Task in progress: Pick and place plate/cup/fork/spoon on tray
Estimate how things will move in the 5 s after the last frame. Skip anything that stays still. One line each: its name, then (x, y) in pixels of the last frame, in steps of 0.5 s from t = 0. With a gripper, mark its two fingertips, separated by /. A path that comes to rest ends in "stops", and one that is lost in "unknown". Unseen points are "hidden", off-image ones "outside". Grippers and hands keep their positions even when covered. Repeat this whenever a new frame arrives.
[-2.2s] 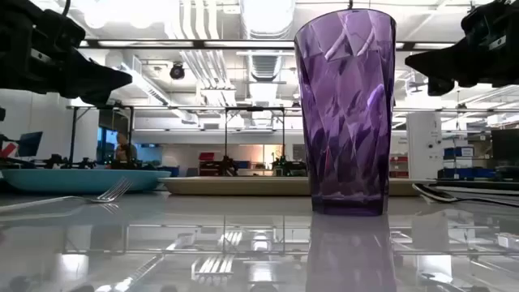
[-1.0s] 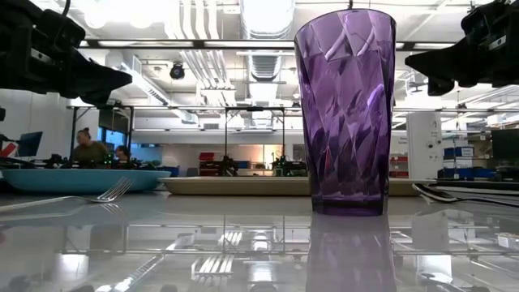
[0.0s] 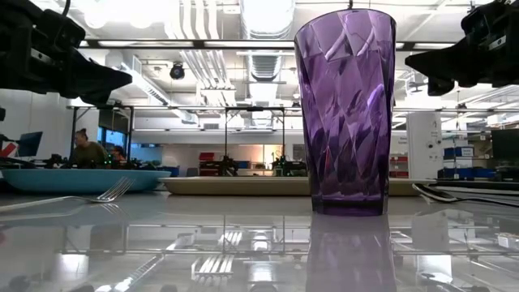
light blue plate: (86, 180) (86, 180) (86, 180) (86, 180) (86, 180) (86, 180) (84, 180) (80, 181) (73, 182) stops
robot's left gripper: (129, 88)/(129, 88) (130, 86)/(130, 86) outside outside (156, 102)/(156, 102) (99, 142)/(99, 142) (96, 159)/(102, 159) (102, 175)/(109, 176) (111, 156)/(120, 153) (80, 166)/(87, 163) (85, 172)/(86, 172)

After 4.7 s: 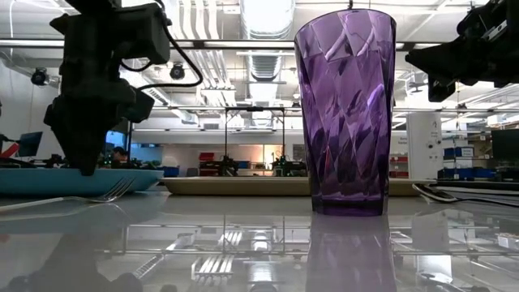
light blue plate: (73, 182) (75, 180) (124, 144) (184, 119) (244, 124) (242, 151) (242, 160) (243, 167) (244, 174) stops
robot's left gripper: (79, 173)/(85, 171) (89, 169)/(89, 169) (138, 109)/(138, 109) (212, 74)/(212, 74) (248, 101)/(248, 101) (247, 129)/(247, 129) (244, 148)/(244, 148) (246, 163)/(247, 164) (245, 150)/(248, 152) (199, 130)/(200, 131) (198, 113)/(198, 113)
robot's right gripper: (410, 74)/(410, 74) (410, 74)/(410, 74) (410, 74)/(410, 74) (410, 73)/(410, 73) (410, 73)/(410, 73) (410, 74)/(410, 74) (410, 73)/(410, 74) (410, 72)/(410, 72) (411, 72)/(411, 72) (429, 43)/(429, 43) (424, 24)/(424, 24)

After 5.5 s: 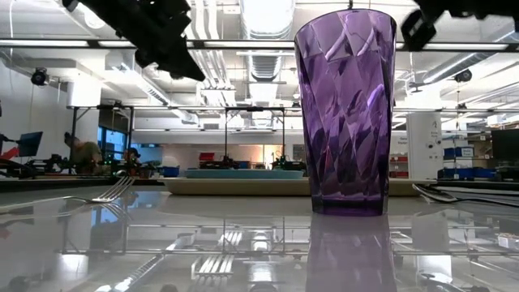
purple faceted cup: (346, 110) (346, 110) (346, 110) (346, 110) (346, 110) (346, 110) (338, 101) (331, 92) (323, 83) (322, 120) (324, 139)
robot's right gripper: (391, 1)/(391, 2) outside outside outside outside/(349, 3) outside/(343, 21) (349, 17)/(345, 23) outside (320, 46)/(320, 46) (311, 97)/(311, 97) (316, 124)/(316, 124)

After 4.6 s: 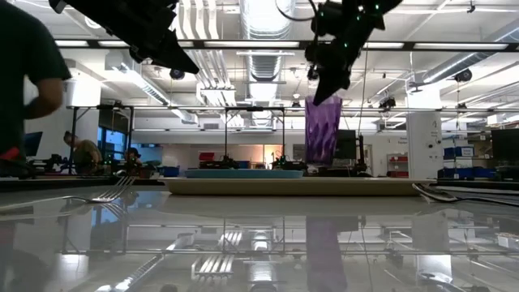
purple faceted cup: (322, 130) (324, 143) (327, 148) stops
robot's right gripper: (313, 108)/(313, 108) (315, 126)/(315, 126) (317, 128)/(317, 128) (316, 129)/(316, 129) (312, 116)/(314, 117) (305, 73)/(308, 80) (309, 33)/(310, 46) (377, 104)/(382, 115) (434, 161)/(445, 167) (458, 190)/(467, 192) (460, 205)/(468, 206)

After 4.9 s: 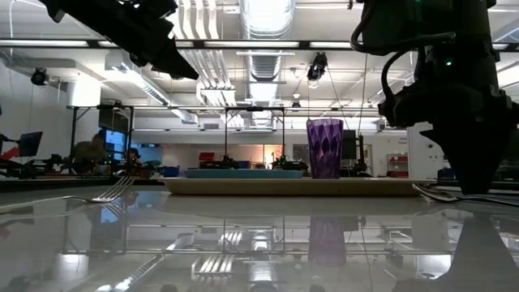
dark metal utensil: (469, 198) (465, 198) (458, 194) (434, 171) (377, 132) (372, 147) (367, 163) (363, 175) stops
robot's right gripper: (462, 205)/(471, 205) (448, 220)/(457, 220) (443, 220)/(445, 220) (410, 182)/(410, 182) (339, 138)/(339, 138) (359, 173)/(359, 173) (359, 182)/(359, 182) (355, 192)/(355, 192) (352, 192)/(358, 193) (353, 163)/(362, 165) (344, 106)/(349, 109)

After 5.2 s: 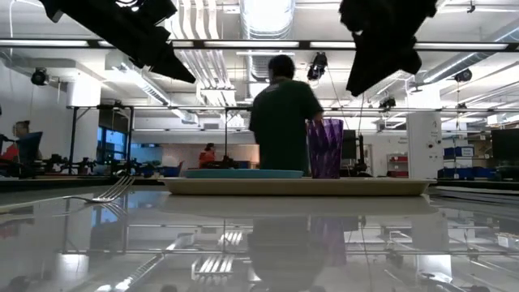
metal fork: (58, 199) (58, 199) (58, 199) (58, 199) (58, 199) (58, 199) (58, 199) (58, 199) (58, 199) (68, 185) (84, 161)
robot's left gripper: (192, 79)/(192, 79) (193, 75)/(193, 75) (188, 95)/(188, 95) (183, 92)/(183, 92) (200, 83)/(200, 83) (170, 109)/(170, 109) (99, 151)/(99, 151) (79, 170)/(87, 170) (55, 190)/(75, 192) (64, 197)/(65, 197) (113, 166)/(113, 166)
robot's right gripper: (346, 93)/(349, 96) (348, 84)/(349, 86) (373, 72)/(373, 75) (389, 45)/(387, 48) (404, 27)/(402, 29) (417, 31)/(414, 33) (419, 35)/(416, 37) (419, 35)/(416, 37) (419, 37)/(416, 39) (419, 37)/(416, 38) (422, 30)/(419, 33)

